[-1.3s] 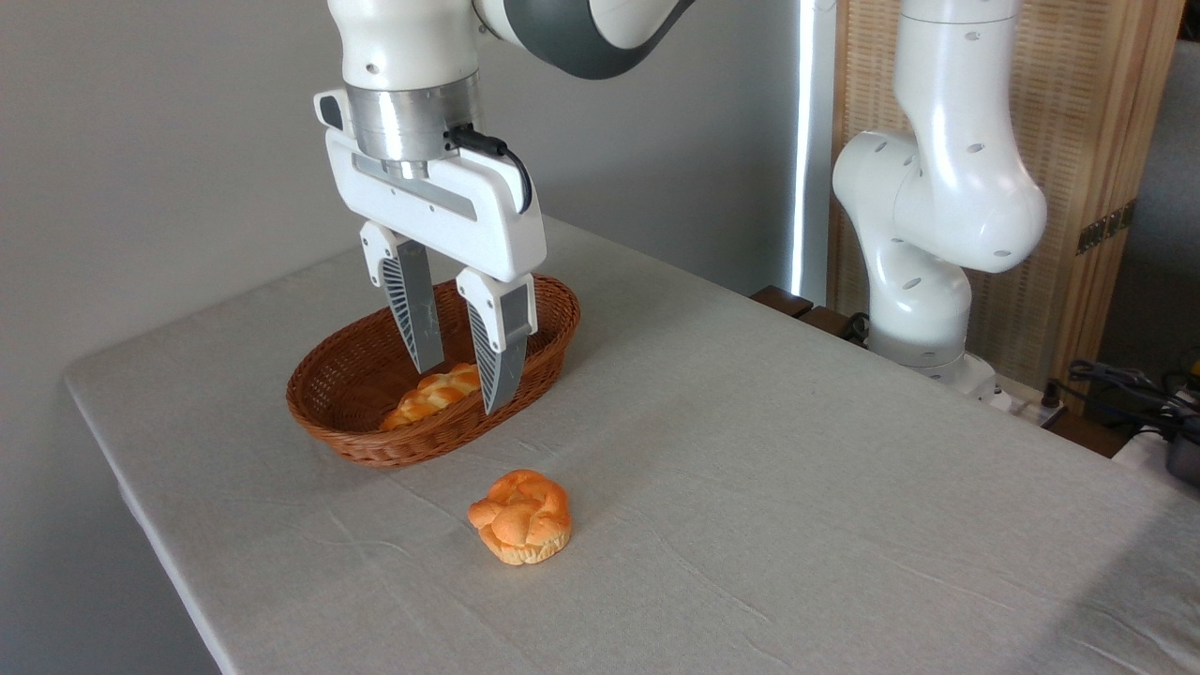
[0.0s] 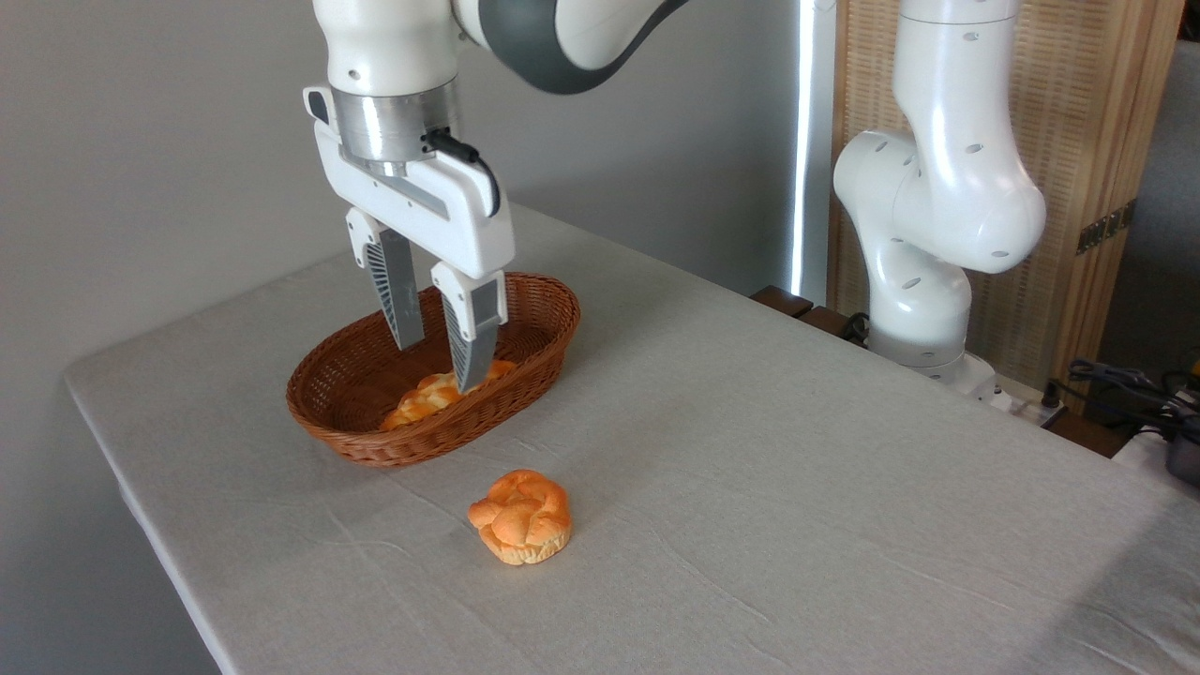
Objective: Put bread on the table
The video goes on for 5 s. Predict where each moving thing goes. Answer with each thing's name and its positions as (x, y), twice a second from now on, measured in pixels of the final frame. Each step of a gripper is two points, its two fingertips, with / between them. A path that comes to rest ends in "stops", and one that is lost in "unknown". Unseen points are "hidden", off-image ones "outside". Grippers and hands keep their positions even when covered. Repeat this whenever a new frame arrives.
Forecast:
long braided bread: (448, 399) (448, 399) (453, 398) (454, 399) (451, 396) (441, 378) (440, 353) (503, 380) (571, 430) (579, 450) (582, 455)
robot gripper: (405, 349)/(465, 394) (411, 341)/(456, 383) (426, 364)/(463, 399) (429, 376)/(463, 407) (432, 380)/(456, 403) (430, 364)/(446, 381) (431, 335)/(449, 350) (488, 357)/(513, 374) (558, 410)/(587, 428) (558, 410)/(606, 443) (537, 399)/(596, 435)

